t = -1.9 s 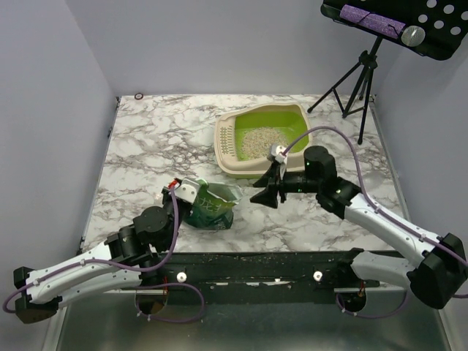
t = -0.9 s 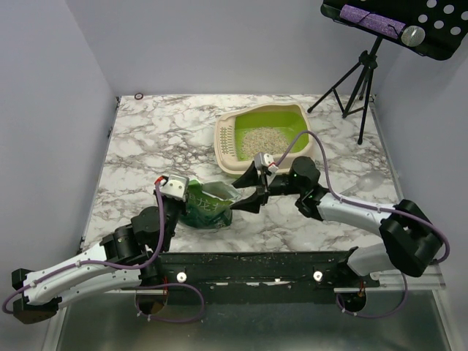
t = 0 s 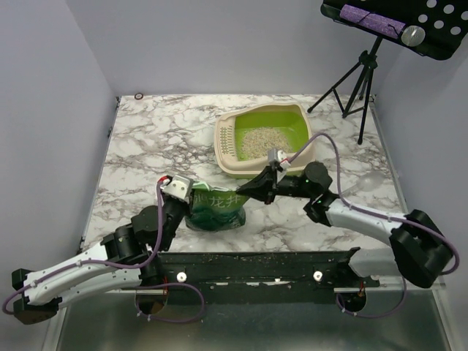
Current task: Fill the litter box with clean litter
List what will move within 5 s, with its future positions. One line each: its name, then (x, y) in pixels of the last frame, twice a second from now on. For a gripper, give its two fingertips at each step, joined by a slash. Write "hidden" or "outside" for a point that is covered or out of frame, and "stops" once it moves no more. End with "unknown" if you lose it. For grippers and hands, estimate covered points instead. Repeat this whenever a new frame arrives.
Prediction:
green litter bag: (216, 208) (245, 208) (254, 203) (257, 203) (257, 205) (253, 208) (241, 219) (238, 219) (238, 218) (237, 219) (235, 223)
robot's left gripper: (197, 182)/(197, 182) (231, 186)/(238, 192) (221, 194)/(233, 205) (217, 175)/(232, 185) (241, 174)/(249, 186) (252, 187)/(252, 187) (232, 199)/(232, 199) (226, 196)/(226, 196) (227, 197)/(227, 197) (227, 197)/(227, 197) (226, 202)/(226, 202)
robot's right gripper: (237, 189)/(237, 189) (271, 184)/(271, 184) (282, 185)/(282, 185) (283, 190)/(283, 190) (282, 193)/(282, 193) (285, 194)/(285, 194) (279, 202)/(279, 202) (274, 212)/(281, 201) (269, 207)/(275, 193) (265, 205)/(267, 197) (265, 204)/(265, 204)

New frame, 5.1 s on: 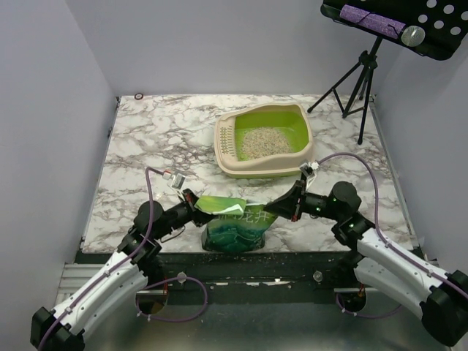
green litter bag: (235, 224) (235, 238) (234, 244) (232, 244) (231, 242) (230, 240) (230, 238) (231, 239) (231, 239) (230, 240) (230, 244)
robot's left gripper: (225, 204)/(225, 204) (222, 232)/(222, 232) (220, 246)/(220, 246) (216, 248)/(216, 248) (217, 244)/(217, 244) (213, 228)/(217, 229) (220, 223)/(220, 223) (219, 226)/(219, 226) (219, 227)/(219, 227) (219, 228)/(219, 228) (216, 242)/(216, 242)
robot's right gripper: (265, 206)/(265, 206) (269, 235)/(269, 235) (273, 247)/(273, 247) (259, 229)/(261, 223) (247, 240)/(249, 227) (252, 243)/(256, 230) (265, 235)/(273, 222) (262, 233)/(269, 221) (256, 237)/(260, 227) (255, 236)/(255, 235) (256, 252)/(256, 252)

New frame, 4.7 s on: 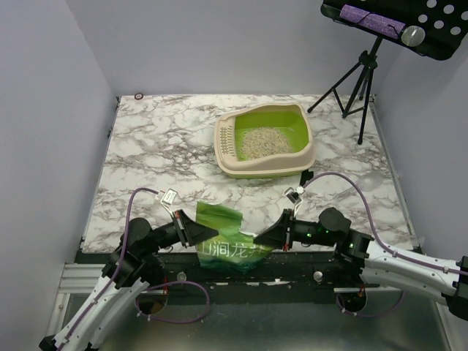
green litter bag: (230, 240) (229, 248) (228, 254) (228, 254) (228, 254) (228, 254) (228, 254) (229, 256) (231, 254) (239, 240) (245, 225)
robot's left gripper: (217, 231)/(217, 231) (216, 248)/(216, 248) (212, 257)/(212, 257) (212, 257)/(212, 257) (213, 256)/(213, 256) (213, 255)/(213, 255) (214, 254)/(214, 254) (214, 254)/(214, 254) (216, 253)/(216, 253) (208, 212)/(214, 213) (218, 195)/(225, 200)
robot's right gripper: (254, 240)/(254, 240) (257, 259)/(257, 259) (253, 254)/(256, 250) (238, 256)/(239, 241) (236, 285)/(232, 265) (226, 268)/(226, 248) (229, 274)/(228, 252) (228, 273)/(228, 258) (232, 263)/(232, 263) (242, 244)/(242, 244) (249, 214)/(249, 214)

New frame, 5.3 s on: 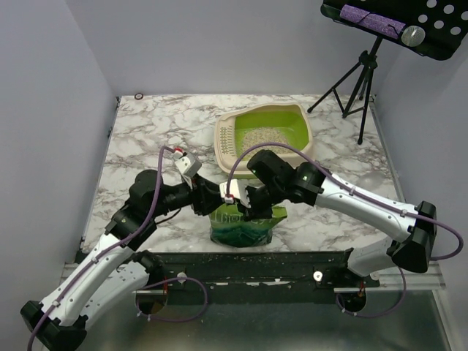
green litter bag: (244, 223) (244, 226) (244, 227) (245, 228) (238, 230) (234, 229) (233, 230) (228, 207) (229, 212) (233, 211) (233, 210)
robot's left gripper: (224, 189)/(230, 197) (229, 204)/(233, 217) (236, 215)/(239, 230) (241, 224)/(241, 224) (234, 219)/(234, 219) (230, 220)/(230, 220) (228, 220)/(228, 220) (225, 198)/(225, 198) stops
robot's right gripper: (244, 219)/(244, 219) (245, 221)/(245, 221) (244, 220)/(244, 220) (248, 222)/(248, 222) (255, 215)/(255, 202) (258, 212)/(258, 198) (250, 218)/(250, 214) (248, 196)/(248, 196) (247, 203)/(249, 196) (283, 161)/(297, 152) (298, 164)/(312, 158)

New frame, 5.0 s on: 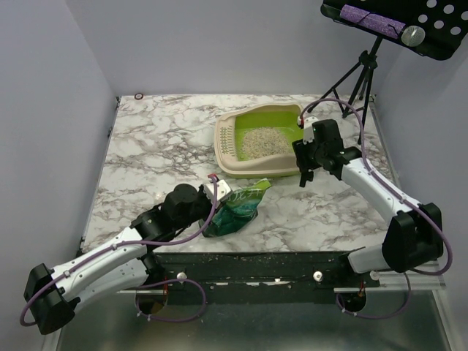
beige and green litter box: (264, 140) (249, 131) (244, 124) stops
black bag clip: (306, 176) (306, 176) (306, 176) (306, 176) (306, 176) (303, 175) (301, 174) (301, 173) (304, 164) (303, 150) (284, 156)
robot's left gripper: (225, 201)/(225, 201) (225, 201)/(225, 201) (224, 200)/(224, 200) (224, 200)/(224, 200) (224, 200)/(224, 200) (224, 200)/(224, 200) (224, 200)/(224, 200) (224, 200)/(224, 200) (224, 200)/(224, 200) (218, 185)/(226, 195) (232, 170)/(242, 180)
robot's right gripper: (298, 164)/(312, 158) (284, 151)/(296, 146) (284, 135)/(297, 132) (309, 161)/(322, 165) (305, 169)/(316, 175) (305, 171)/(312, 174) (305, 171)/(311, 174) (307, 171)/(307, 171) (307, 166)/(307, 166) (307, 149)/(307, 149) (289, 153)/(289, 153)

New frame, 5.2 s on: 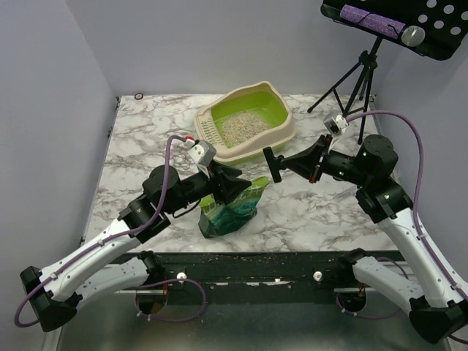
black bag clip: (274, 164) (265, 175) (261, 179) (257, 185) (256, 193) (256, 198) (255, 198) (255, 199) (255, 199) (254, 192) (253, 186)
robot's left gripper: (242, 172)/(251, 181) (248, 164)/(255, 174) (252, 162)/(256, 168) (255, 169)/(255, 169) (253, 183)/(253, 183) (255, 184)/(255, 184) (256, 184)/(256, 184) (255, 185)/(255, 185) (255, 186)/(255, 186) (252, 181)/(254, 197) (224, 172)/(237, 190)
robot's right gripper: (282, 161)/(282, 161) (273, 172)/(273, 172) (266, 176)/(266, 176) (264, 183)/(266, 171) (266, 192)/(268, 175) (263, 201)/(260, 183) (257, 205)/(255, 190) (258, 205)/(256, 192) (260, 206)/(258, 192) (258, 197)/(258, 197) (263, 176)/(263, 176)

